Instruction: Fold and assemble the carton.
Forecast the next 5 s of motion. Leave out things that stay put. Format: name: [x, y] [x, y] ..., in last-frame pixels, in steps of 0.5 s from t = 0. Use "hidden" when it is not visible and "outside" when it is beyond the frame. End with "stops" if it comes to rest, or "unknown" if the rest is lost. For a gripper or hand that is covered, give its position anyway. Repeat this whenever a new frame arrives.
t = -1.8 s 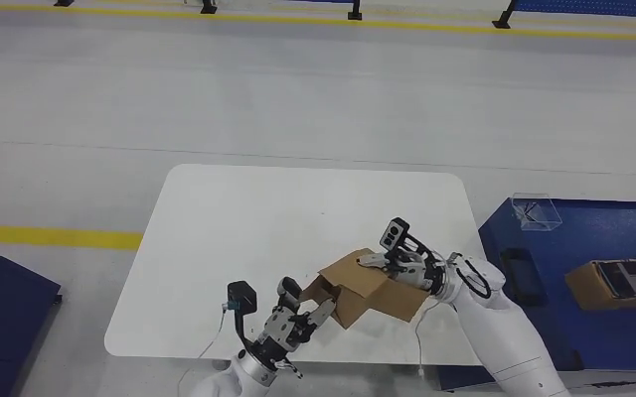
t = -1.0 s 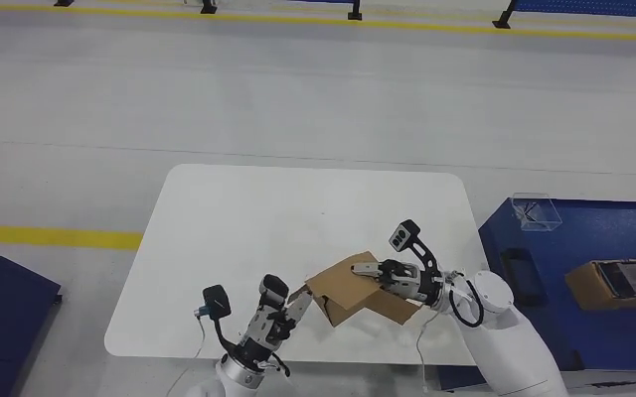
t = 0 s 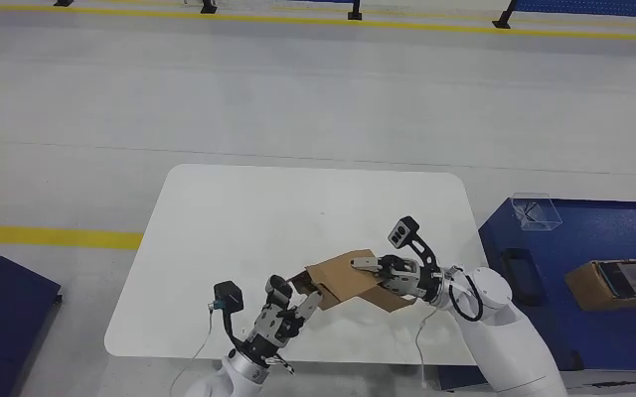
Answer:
brown cardboard carton: [348, 280] [352, 290] [359, 281] [359, 292] [359, 286] [355, 281] [350, 287] [351, 289] [352, 292] [355, 293] [356, 295]
robot's left gripper: [299, 289] [314, 295] [284, 290] [298, 294] [298, 292] [280, 287] [280, 288] [293, 293] [297, 293] [239, 279] [281, 294]
robot's right gripper: [359, 265] [357, 270] [367, 254] [365, 265] [367, 261] [362, 262] [355, 272] [356, 274] [355, 274] [361, 266] [356, 271]

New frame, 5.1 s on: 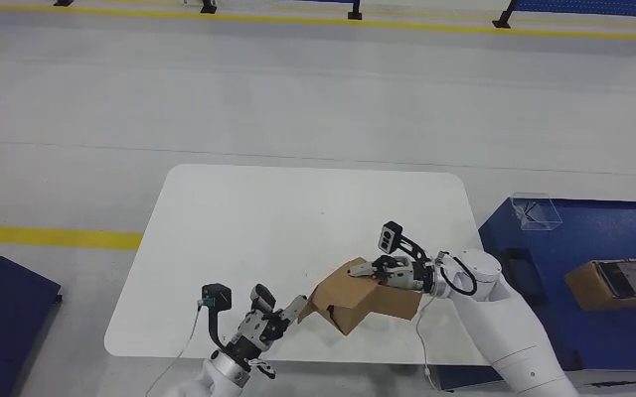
robot's left gripper: [284, 296] [288, 299] [298, 304] [299, 306] [295, 301] [301, 302] [303, 301] [309, 306] [314, 310] [316, 314] [305, 304]

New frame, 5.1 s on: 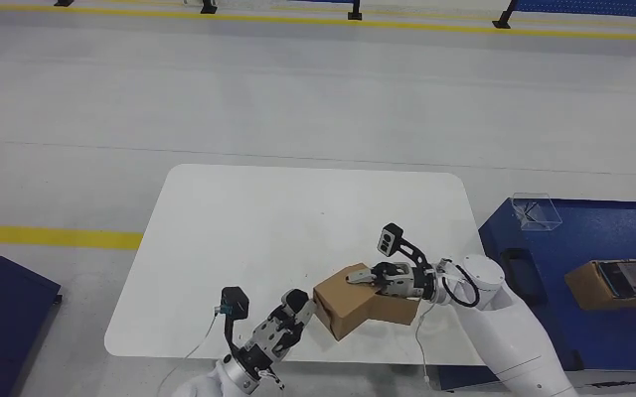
brown cardboard carton: [355, 301] [355, 307] [355, 308] [354, 309] [357, 307] [359, 304] [359, 300] [356, 297] [363, 281] [370, 265] [372, 261]
robot's left gripper: [306, 304] [308, 311] [312, 316] [316, 313] [311, 309] [305, 311] [300, 307] [282, 313] stops
robot's right gripper: [354, 279] [353, 285] [354, 282] [353, 287] [357, 283] [357, 283] [362, 276] [358, 273] [381, 257] [366, 237] [366, 243]

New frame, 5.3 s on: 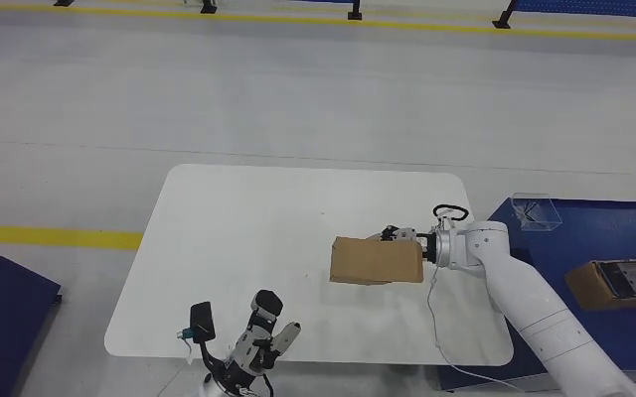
brown cardboard carton: [372, 261] [360, 242] [350, 278] [335, 277] stops
robot's left gripper: [282, 313] [282, 313] [282, 313] [282, 313] [282, 313] [284, 312] [306, 291] [305, 284] [310, 283] [317, 279] [315, 280]
robot's right gripper: [366, 243] [367, 236] [368, 281] [366, 250] [383, 226] [384, 226] [396, 234] [385, 246] [376, 267] [373, 273] [370, 277]

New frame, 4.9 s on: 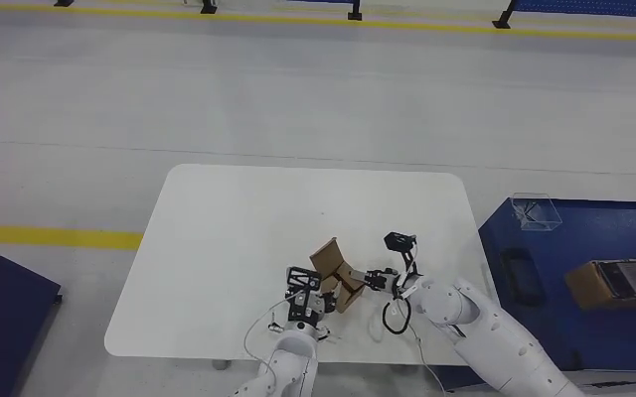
brown cardboard carton: [339, 278] [340, 279] [340, 279] [340, 279] [345, 280] [351, 281] [354, 282] [353, 280] [345, 282] [337, 285] [331, 288]
robot's left gripper: [316, 280] [321, 279] [315, 257] [326, 257] [333, 258] [356, 283] [358, 283] [360, 281] [369, 288] stops
robot's right gripper: [371, 277] [374, 269] [391, 264] [391, 286] [388, 286] [387, 284] [389, 283] [391, 279] [384, 279] stops

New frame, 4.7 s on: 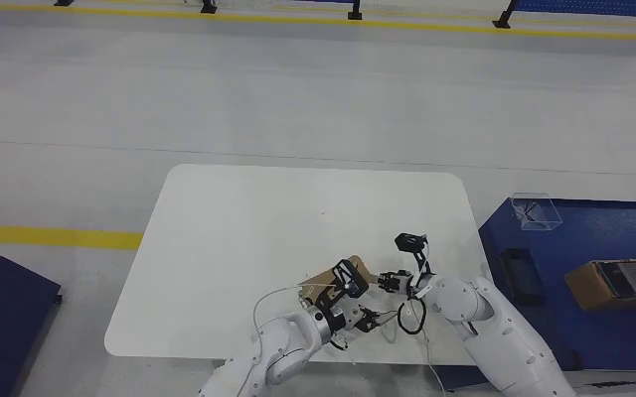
brown cardboard carton: [334, 286] [329, 289] [324, 292] [324, 292] [324, 291] [378, 287] [363, 298] [361, 301] stops
robot's left gripper: [375, 293] [357, 277] [365, 296] [346, 285] [345, 280] [383, 278] [339, 279] [343, 289] [342, 300] [335, 296] [335, 295]
robot's right gripper: [384, 280] [390, 271] [392, 271] [394, 273] [396, 272] [407, 260] [410, 264] [401, 271] [393, 284] [385, 290] [382, 289]

